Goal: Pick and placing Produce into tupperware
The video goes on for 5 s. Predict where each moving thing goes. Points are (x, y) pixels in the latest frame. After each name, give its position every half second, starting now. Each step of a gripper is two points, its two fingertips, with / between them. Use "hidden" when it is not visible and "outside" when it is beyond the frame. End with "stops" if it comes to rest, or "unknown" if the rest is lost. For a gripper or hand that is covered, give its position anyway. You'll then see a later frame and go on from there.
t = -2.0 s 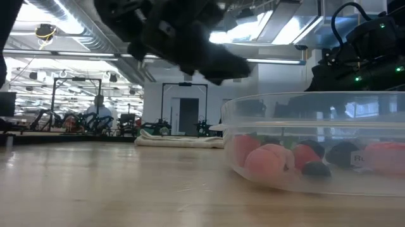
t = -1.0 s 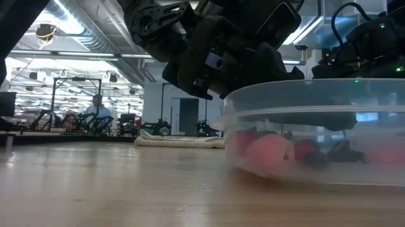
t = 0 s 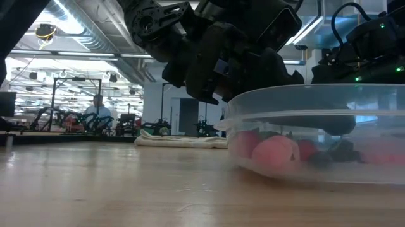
dark round fruit: (338, 122) (374, 156) (371, 158) stops
clear plastic container: (323, 133) (323, 142) stops
robot's left gripper: (354, 124)/(350, 122) (347, 122)/(345, 119) (276, 82)/(261, 73) (181, 25)/outside (140, 10)/outside (151, 23)/outside (116, 18)/outside (60, 35)/outside (4, 105)/outside outside outside

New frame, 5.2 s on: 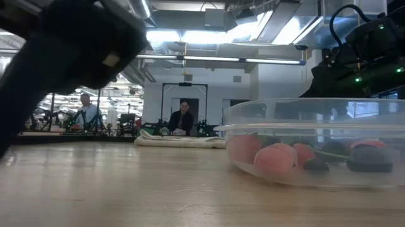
yellow lemon: hidden hidden hidden hidden hidden hidden hidden (227, 54) (254, 47) (288, 38) (307, 77)
robot's left gripper: outside outside outside outside outside outside outside (222, 66)/(193, 48) (279, 37)/(260, 23) (308, 14)/(289, 3) (318, 88)/(303, 83)

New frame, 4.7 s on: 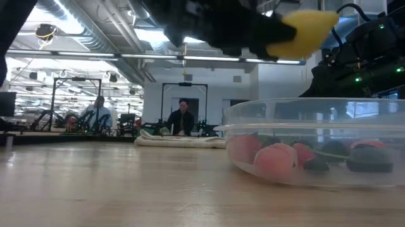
dark round fruit: (370, 158) (370, 158) (360, 153) (358, 155) (353, 157) (349, 157) stops
yellow lemon: (302, 35) (311, 105) (310, 119) (315, 130) (322, 140) (324, 141) (325, 141) stops
robot's left gripper: (315, 40)/(296, 30) (317, 112)/(302, 109) (316, 124)/(306, 124) (318, 124)/(307, 123) (323, 119)/(311, 119) (274, 64)/(259, 57) (154, 80)/(127, 65) (65, 96)/(59, 88) outside/(1, 107) outside/(5, 107) outside
robot's right gripper: (290, 109)/(295, 113) (290, 109)/(295, 113) (290, 110)/(295, 114) (291, 112)/(296, 116) (291, 112)/(296, 116) (293, 116)/(298, 120) stops

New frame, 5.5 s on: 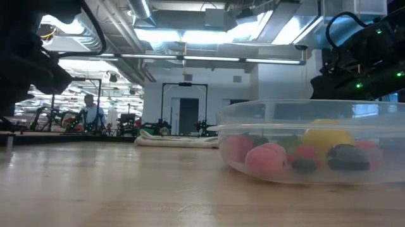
dark round fruit: (349, 157) (349, 157) (349, 157) (349, 157) (349, 157) (349, 157) (349, 157) (349, 157) (349, 157) (343, 158) (336, 159)
yellow lemon: (328, 141) (328, 141) (328, 141) (328, 141) (328, 141) (328, 141) (328, 141) (328, 141) (328, 141) (344, 142) (363, 144)
yellow lemon: hidden hidden hidden hidden (1, 143) (51, 129) (175, 55) (252, 40) (278, 88) (283, 110) (283, 126)
robot's left gripper: outside outside outside outside outside (21, 154)/(21, 153) (203, 72)/(204, 54) (272, 36)/(273, 11) (291, 102)/(298, 84) (295, 122)/(303, 105) (301, 113)/(310, 93)

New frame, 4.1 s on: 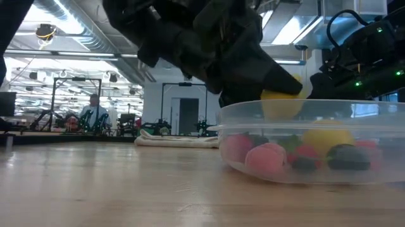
dark round fruit: (349, 157) (342, 158) (335, 159) stops
yellow lemon: (328, 141) (348, 143) (367, 144) (379, 145) stops
yellow lemon: (283, 98) (283, 113) (283, 129) (288, 138) (298, 138) (302, 138) stops
robot's left gripper: (293, 107)/(300, 89) (299, 115)/(308, 97) (301, 113)/(310, 93) (285, 57)/(286, 36) (193, 9)/outside (134, 34)/(128, 22) (115, 56)/(109, 46) (112, 68)/(107, 59) stops
robot's right gripper: (293, 114)/(299, 118) (293, 115)/(299, 118) (293, 115)/(299, 118) (293, 115)/(299, 118) (291, 104)/(297, 107) (295, 87)/(300, 90) (302, 83)/(306, 87) (308, 81)/(313, 85) (311, 71)/(315, 77) stops

